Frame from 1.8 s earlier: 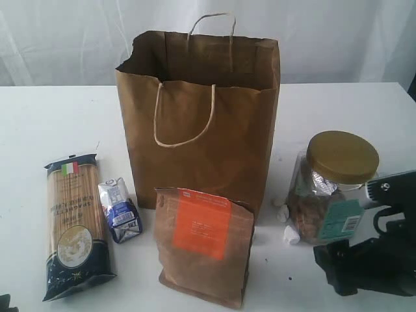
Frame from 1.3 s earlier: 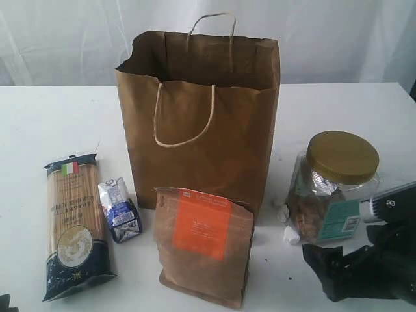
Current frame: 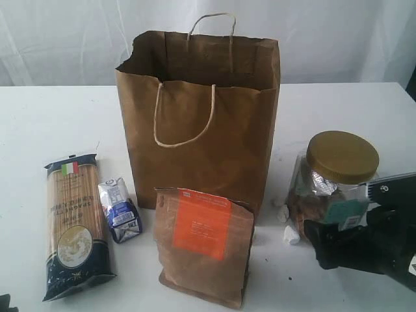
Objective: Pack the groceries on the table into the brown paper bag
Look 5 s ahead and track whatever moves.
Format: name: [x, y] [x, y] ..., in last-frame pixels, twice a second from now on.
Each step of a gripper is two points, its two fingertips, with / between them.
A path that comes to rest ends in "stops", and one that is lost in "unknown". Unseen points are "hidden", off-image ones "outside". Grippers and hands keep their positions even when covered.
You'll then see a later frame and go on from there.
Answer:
clear nut jar with gold lid: [332, 188] [330, 186] [329, 185] [330, 184] [335, 185] [341, 168] [351, 55] [315, 33] [250, 73] [224, 84] [224, 84]
small white wrapped candy: [291, 235] [291, 235] [291, 236] [289, 242] [291, 264] stops
small white wrapped candy: [283, 213] [281, 213] [279, 213] [277, 213] [272, 214] stops
robot's right gripper: [310, 227]/[370, 219] [304, 219]/[363, 212] [304, 213]/[354, 210] [306, 195]/[357, 198] [330, 174]/[387, 173] [341, 145]/[400, 148] outside outside outside outside outside

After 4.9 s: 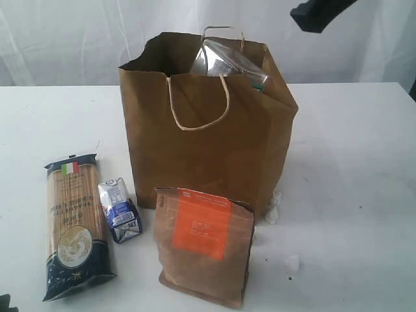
robot's right gripper: outside outside [292, 26]/[299, 20] [293, 46]/[293, 46] [279, 71]/[279, 71] [258, 55]/[258, 55] [283, 47]/[283, 47] [278, 61]/[278, 61] [273, 81]/[273, 81] [250, 80]/[250, 80] [234, 53]/[234, 53]

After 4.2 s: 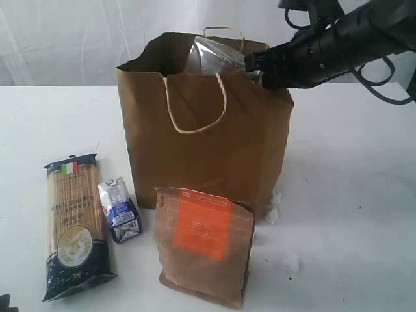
robot's right gripper: [264, 81]/[264, 81] [246, 66]/[246, 66] [228, 51]/[228, 51] [224, 59]/[224, 59] [287, 45]/[287, 45] [400, 95]/[400, 95] [353, 191]/[367, 173] [276, 221]/[293, 173] [218, 212]/[230, 158] [195, 217]/[206, 169] [202, 235]/[207, 215]

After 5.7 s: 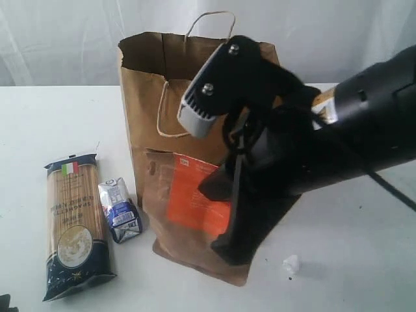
brown pouch with orange label: [198, 216] [268, 131] [268, 64] [272, 61] [351, 73] [271, 10] [231, 5] [200, 20] [189, 40] [177, 51] [168, 60]
robot's right gripper: [209, 186]/[210, 185] [284, 73]/[285, 72] outside outside outside outside outside outside outside outside [161, 1]/[162, 0]

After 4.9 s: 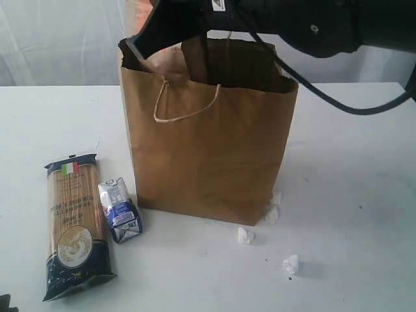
brown pouch with orange label: [169, 58] [165, 64] stops
robot's right gripper: outside [158, 6]/[164, 1] outside outside outside [369, 143]/[373, 141] [405, 223]/[408, 223] [323, 244]/[348, 233] [293, 259]/[326, 242] [279, 278]/[310, 261] [278, 282]/[303, 267]

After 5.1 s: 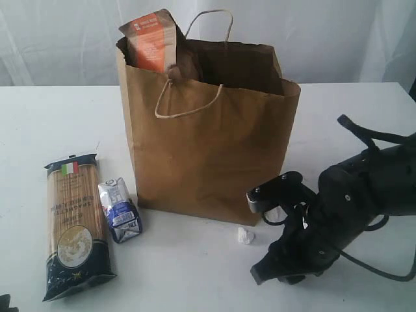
robot's right gripper: [278, 278]/[300, 266] [287, 238]/[294, 235] [318, 71]/[326, 69] [244, 26]/[251, 24] [217, 48]/[255, 34] [351, 90]/[400, 71] [300, 239]/[338, 220] [248, 246]/[281, 231] [235, 245]/[266, 232] [226, 249]/[256, 237] [233, 248]/[247, 243]

